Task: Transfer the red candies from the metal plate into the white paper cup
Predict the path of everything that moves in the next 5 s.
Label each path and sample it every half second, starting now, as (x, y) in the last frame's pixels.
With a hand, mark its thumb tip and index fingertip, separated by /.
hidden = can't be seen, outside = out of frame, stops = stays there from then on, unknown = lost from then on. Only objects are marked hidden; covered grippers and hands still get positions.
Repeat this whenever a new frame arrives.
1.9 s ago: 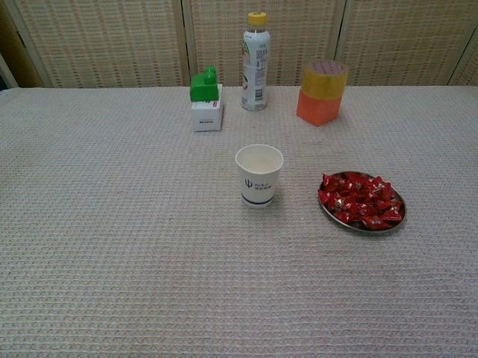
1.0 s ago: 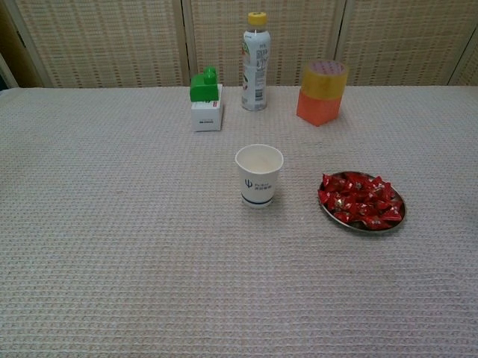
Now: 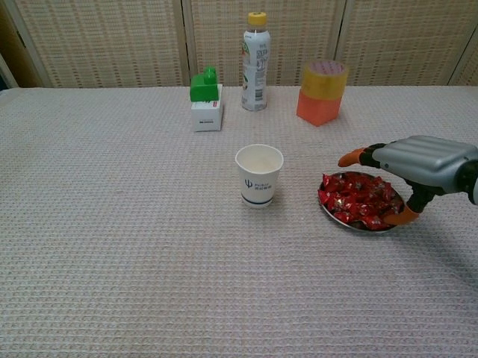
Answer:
red wrapped candy: (364, 196) (366, 196) (368, 195) (372, 198) (375, 201) (376, 204) (379, 201) (378, 185) (353, 149) (278, 146) (266, 142)
red wrapped candy: (381, 188) (382, 189) hidden hidden hidden hidden hidden hidden (393, 186) (393, 186) hidden
red wrapped candy: (388, 205) (389, 205) (391, 204) (392, 203) hidden (400, 208) (401, 208) (400, 203) (401, 204) (401, 204) hidden
five-fingered robot hand: (385, 219)/(339, 164) (380, 223)/(341, 179) (377, 222)/(344, 186) (376, 222)/(347, 191) (380, 223)/(358, 198) (378, 219)/(361, 202) (372, 215)/(366, 203) (363, 198)/(369, 191) (331, 162)/(344, 158) (258, 157)/(267, 152) (247, 153)/(258, 148)

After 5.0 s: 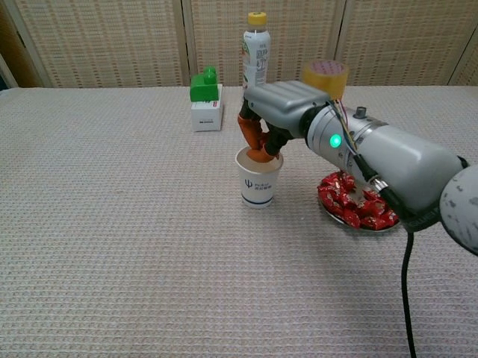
red wrapped candy: (266, 142) (260, 161) (256, 172) stops
red wrapped candy: (335, 186) (335, 186) (335, 186) (335, 186) (336, 188) (346, 195) (357, 200) (363, 204) (366, 206) stops
red wrapped candy: hidden hidden hidden (401, 204) (401, 204) hidden hidden hidden hidden (412, 216) (438, 234)
five-fingered robot hand: (247, 153)/(258, 148) (248, 151)/(256, 147) (279, 153)/(287, 149) (349, 182)/(328, 155) (374, 216)/(325, 168) (373, 225)/(334, 190) (373, 227)/(342, 202) (377, 226)/(349, 205) (377, 226)/(354, 207) stops

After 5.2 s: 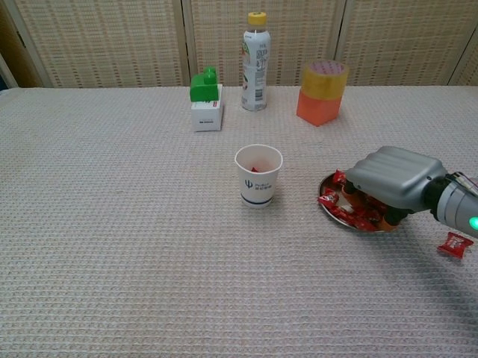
red wrapped candy: (369, 207) (353, 189) (315, 154) (273, 150) (256, 157) (259, 162) (264, 171) stops
five-fingered robot hand: (376, 225)/(358, 207) (352, 198)/(351, 186) (312, 165)/(315, 153) (269, 160)/(273, 149) (258, 166)/(258, 151) (268, 155)/(272, 150) (300, 161)/(294, 146) (389, 200)/(340, 147) (417, 204)/(369, 153) (416, 204)/(374, 161) (412, 204)/(384, 178)

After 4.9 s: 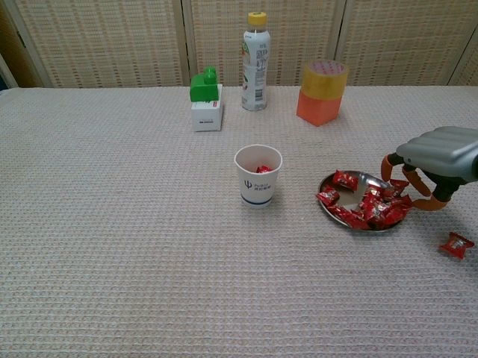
red wrapped candy: (395, 188) (393, 189) (391, 191) (393, 197) (394, 200) (390, 189) (344, 170) (279, 163) (246, 168) stops
five-fingered robot hand: (412, 204)/(386, 180) (412, 206)/(373, 169) (406, 209)/(376, 186) (402, 208)/(384, 193) (400, 210)/(388, 196) (393, 195)/(386, 183) (347, 173)/(338, 160) (282, 160)/(268, 144) (273, 151)/(243, 109) (409, 217)/(361, 168) (477, 257)/(441, 219)

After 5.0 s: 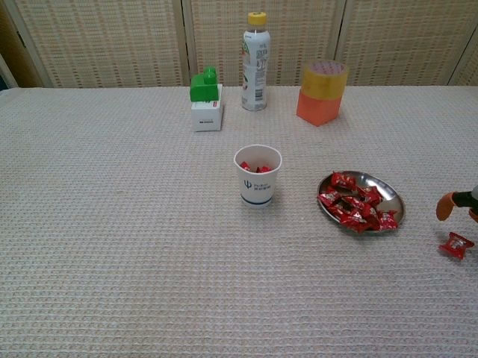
red wrapped candy: (456, 245) (458, 247) (436, 222) (344, 163) (271, 151) (257, 165) stops
red wrapped candy: (370, 195) (370, 195) (370, 195) (370, 195) (370, 195) (370, 195) (370, 195) (370, 195) (371, 194) (375, 191) (384, 203)
five-fingered robot hand: (477, 257)/(441, 219) (467, 259)/(448, 239) (438, 234)/(429, 219) (342, 173)/(338, 157) (269, 162)/(265, 146) (283, 164)/(256, 117) (379, 195)/(335, 136) (403, 225)/(370, 188) (382, 224)/(357, 194) (385, 224)/(364, 198) (391, 222)/(373, 204)

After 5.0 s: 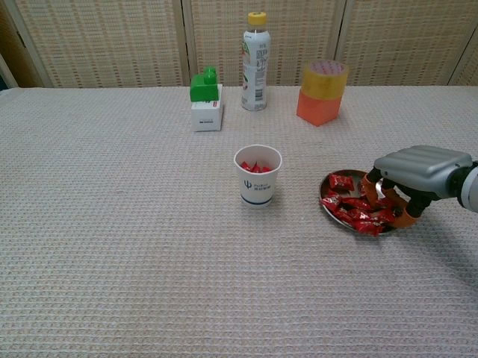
red wrapped candy: (384, 203) (393, 204) (384, 192) (316, 135) (263, 143) (258, 148) (263, 151) (258, 163) stops
five-fingered robot hand: (391, 222)/(373, 204) (393, 220)/(382, 206) (374, 203)/(372, 194) (302, 147)/(307, 140) (253, 154)/(255, 147) (252, 156)/(231, 122) (276, 158)/(247, 108) (306, 162)/(273, 110) (378, 200)/(337, 159) (388, 220)/(348, 186) (376, 227)/(338, 192)

